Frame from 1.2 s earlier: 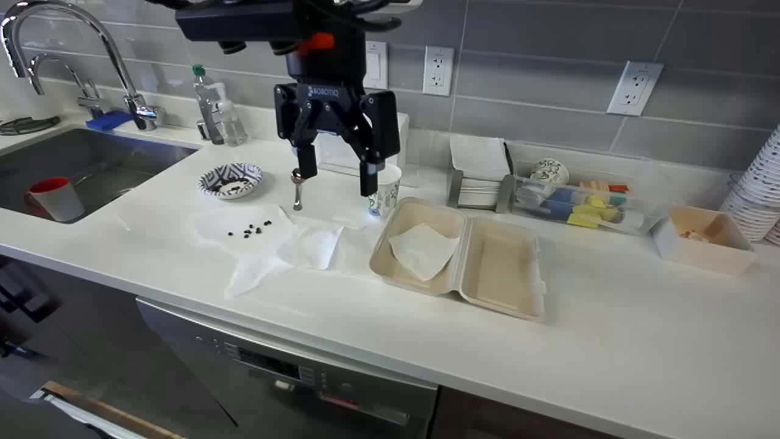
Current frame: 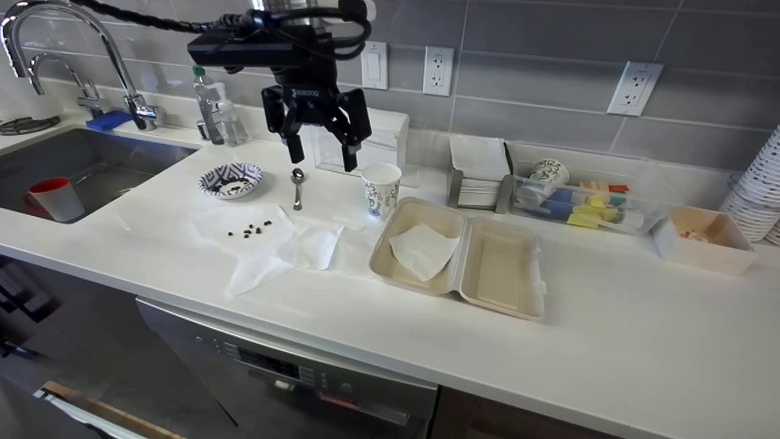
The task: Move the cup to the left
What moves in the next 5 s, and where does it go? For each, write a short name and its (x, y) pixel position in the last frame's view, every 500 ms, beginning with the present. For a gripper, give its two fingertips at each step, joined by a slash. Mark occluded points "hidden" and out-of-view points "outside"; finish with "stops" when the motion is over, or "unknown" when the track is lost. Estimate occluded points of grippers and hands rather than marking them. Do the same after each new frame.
patterned paper cup: (381, 190) (381, 190) (381, 190) (381, 190) (378, 187) (360, 174) (320, 157) (307, 168) (313, 175) stops
gripper: (351, 169)/(302, 163) (361, 166)/(319, 160) (378, 164)/(340, 158) (376, 175)/(354, 171) (368, 176)/(363, 175) (345, 153)/(344, 153) (306, 139)/(304, 139) (296, 150)/(295, 149) (303, 159)/(302, 159) (305, 159)/(291, 157) (297, 132)/(257, 126)

